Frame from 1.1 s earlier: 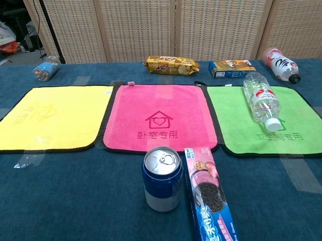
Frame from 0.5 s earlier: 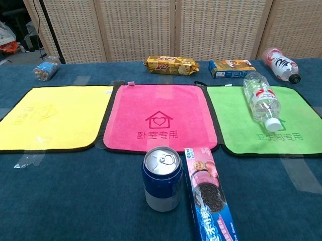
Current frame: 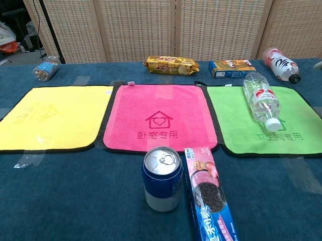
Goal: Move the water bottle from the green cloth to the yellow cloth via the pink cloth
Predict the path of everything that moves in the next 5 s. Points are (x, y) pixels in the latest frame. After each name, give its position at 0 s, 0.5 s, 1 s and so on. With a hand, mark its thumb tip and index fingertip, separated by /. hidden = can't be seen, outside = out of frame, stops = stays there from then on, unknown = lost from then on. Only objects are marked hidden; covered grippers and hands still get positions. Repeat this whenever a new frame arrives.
clear water bottle with white cap: (262, 100) (262, 100) (257, 100) (234, 103) (200, 107) (181, 108) (162, 110) stops
right robot hand: (313, 67)/(321, 70) (291, 70)/(298, 75) (267, 78)/(272, 85) (235, 83)/(240, 90) (200, 87)/(206, 94) (182, 84)/(187, 92) (162, 83)/(167, 91) (172, 54)/(177, 62) (267, 54)/(277, 60) outside outside

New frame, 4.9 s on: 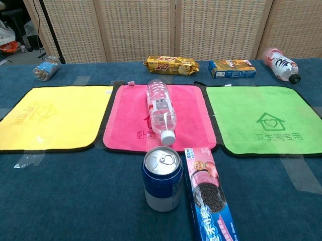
clear water bottle with white cap: (162, 110) (162, 110) (162, 110) (161, 110) (149, 108) (118, 104) (99, 103) (85, 103) (73, 103) stops
left robot hand: outside (124, 75)/(171, 51) (176, 109)/(206, 102) (172, 122)/(193, 121) (148, 118)/(163, 121) (116, 110)/(128, 114) (96, 104)/(107, 108) (73, 97)/(85, 101) (41, 84)/(56, 90) (24, 73)/(43, 79) outside

